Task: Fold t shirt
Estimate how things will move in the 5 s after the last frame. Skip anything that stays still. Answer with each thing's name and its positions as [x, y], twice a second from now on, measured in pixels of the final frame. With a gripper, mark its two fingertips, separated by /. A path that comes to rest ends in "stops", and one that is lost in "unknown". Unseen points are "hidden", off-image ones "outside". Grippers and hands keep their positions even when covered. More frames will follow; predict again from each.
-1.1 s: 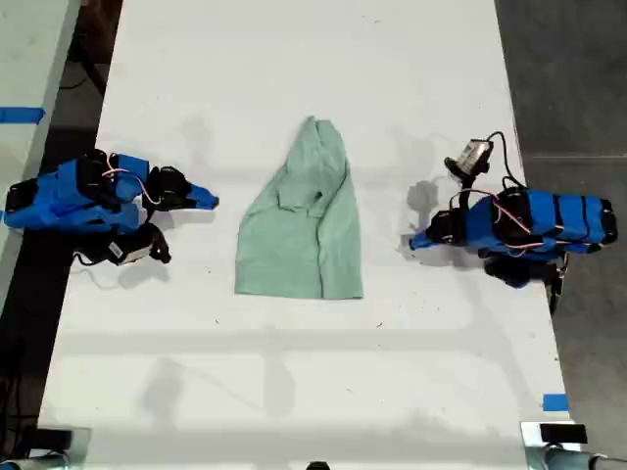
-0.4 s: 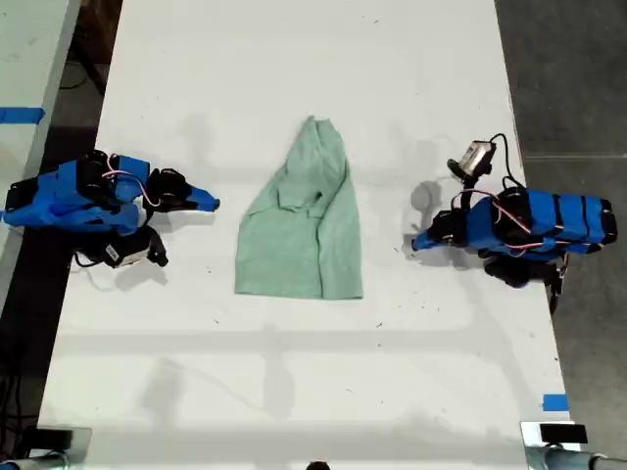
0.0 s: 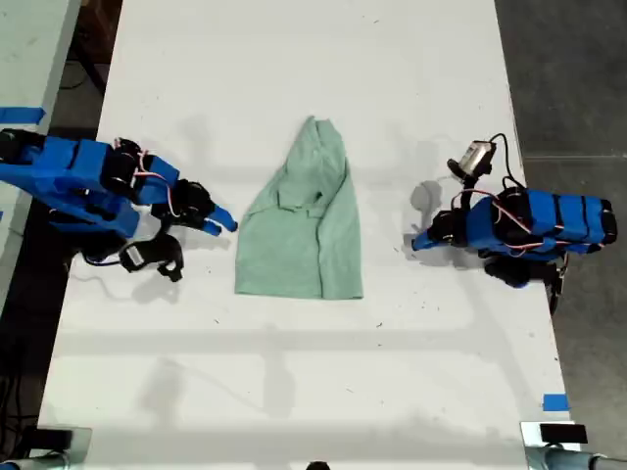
mint green t-shirt: [305, 224] [305, 224] [305, 224] [316, 225] [322, 224] stops
robot's left gripper: [222, 231]/[228, 229] [241, 247]/[253, 246] [256, 235]/[256, 235] [306, 248]/[307, 248] [325, 246]/[327, 246] [326, 234]/[330, 234] [228, 206]/[228, 206] [219, 220]/[219, 220] stops

